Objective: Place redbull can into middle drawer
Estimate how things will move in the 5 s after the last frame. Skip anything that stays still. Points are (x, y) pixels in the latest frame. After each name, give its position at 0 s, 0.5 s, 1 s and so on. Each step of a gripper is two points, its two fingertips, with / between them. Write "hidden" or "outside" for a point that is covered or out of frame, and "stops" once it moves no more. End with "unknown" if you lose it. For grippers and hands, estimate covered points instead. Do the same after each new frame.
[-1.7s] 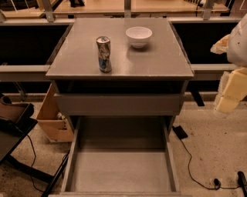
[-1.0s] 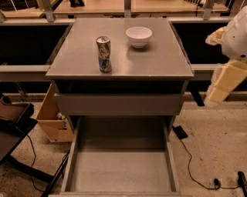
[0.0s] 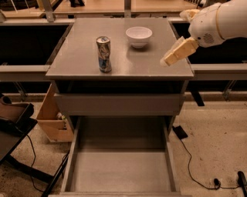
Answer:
robot gripper: (163, 63)/(181, 15) (148, 59)/(164, 15) (131, 57)/(144, 19) (115, 58)/(127, 27) (103, 65)/(118, 37) (104, 63)/(117, 36) (102, 59)/(113, 36) (100, 55)/(108, 37) (99, 53)/(106, 38) stops

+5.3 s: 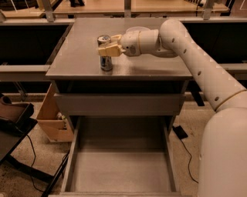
silver and blue Red Bull can: (105, 53) (111, 56) (115, 63) (112, 92) (107, 127) (107, 132) (109, 147) (112, 153) (113, 152) (110, 152) (105, 154)
robot gripper: (99, 52)/(106, 40) (104, 55)/(112, 43) (106, 62)/(115, 48) (102, 92)/(112, 78) (98, 129)/(107, 115) (98, 134)/(108, 121) (101, 149)/(109, 135) (105, 156)/(112, 142) (107, 155)/(113, 143) (103, 155)/(109, 142) (100, 157)/(105, 144)

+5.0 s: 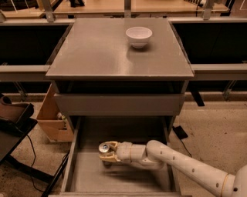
robot gripper: (100, 157)/(105, 144) (99, 159)/(104, 145) (100, 158)/(104, 145) (100, 159)/(105, 143) (100, 164)/(107, 139) (100, 168)/(108, 134) (98, 172)/(105, 132) (96, 172)/(103, 129) (96, 172)/(103, 127) (105, 164)/(111, 116) (119, 153)/(122, 103)

